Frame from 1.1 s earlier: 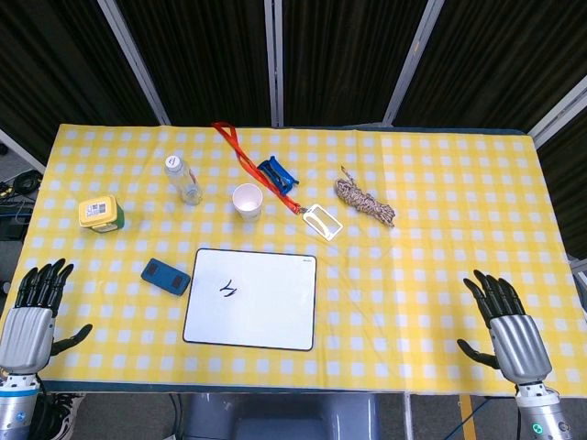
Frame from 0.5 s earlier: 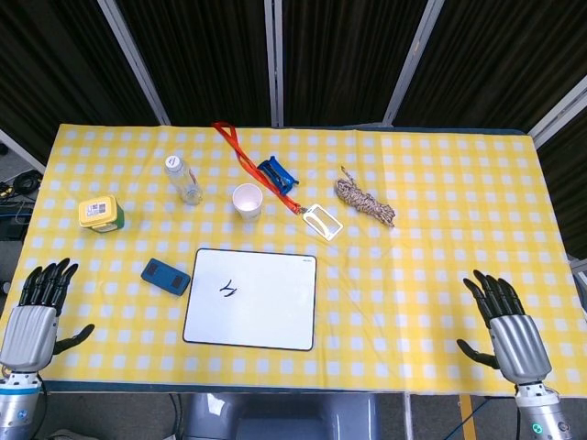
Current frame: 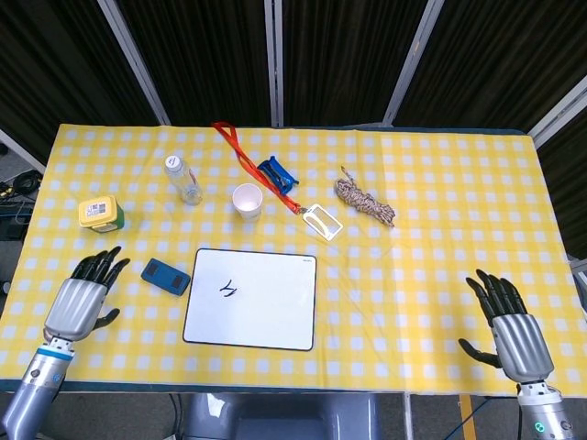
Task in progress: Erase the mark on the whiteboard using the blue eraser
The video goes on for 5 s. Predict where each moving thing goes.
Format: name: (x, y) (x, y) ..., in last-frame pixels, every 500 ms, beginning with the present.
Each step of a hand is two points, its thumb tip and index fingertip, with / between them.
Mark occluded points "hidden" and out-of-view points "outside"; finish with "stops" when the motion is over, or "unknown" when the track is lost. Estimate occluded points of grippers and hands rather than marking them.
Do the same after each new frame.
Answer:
blue eraser: (166, 276) (166, 276) (166, 276) (171, 272) (180, 265) (218, 280) (253, 302) (237, 293) (216, 281) (252, 299) (244, 294)
left robot hand: (118, 311)/(128, 259) (146, 296)/(163, 258) (161, 296)/(179, 260) (170, 291)/(186, 259) (179, 282)/(192, 255) (216, 294)/(229, 269) (251, 313)/(266, 291) (235, 307)/(249, 282) (216, 294)/(228, 270) (250, 312)/(264, 288) (243, 306)/(256, 281)
right robot hand: (460, 340)/(467, 279) (464, 338)/(473, 275) (466, 336)/(476, 274) (466, 336)/(476, 274) (466, 336)/(476, 274) (467, 336)/(478, 273) (467, 335)/(478, 273) (463, 338)/(473, 276) stops

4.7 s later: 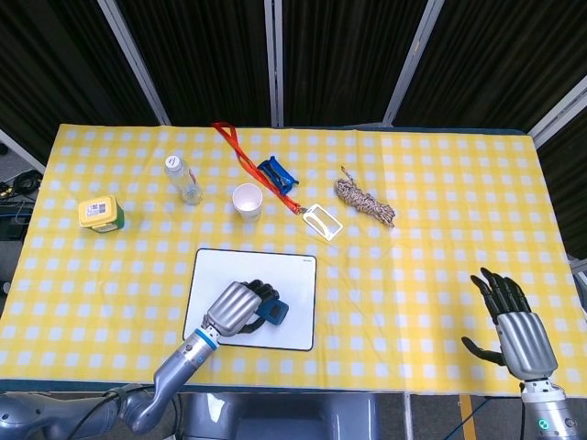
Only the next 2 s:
blue eraser: (265, 307) (230, 285) (177, 264) (163, 271) (151, 277)
left robot hand: (263, 319)/(278, 295) (230, 297)/(242, 272) (178, 277)/(185, 250) (164, 284)/(171, 258) (152, 291)/(160, 265)

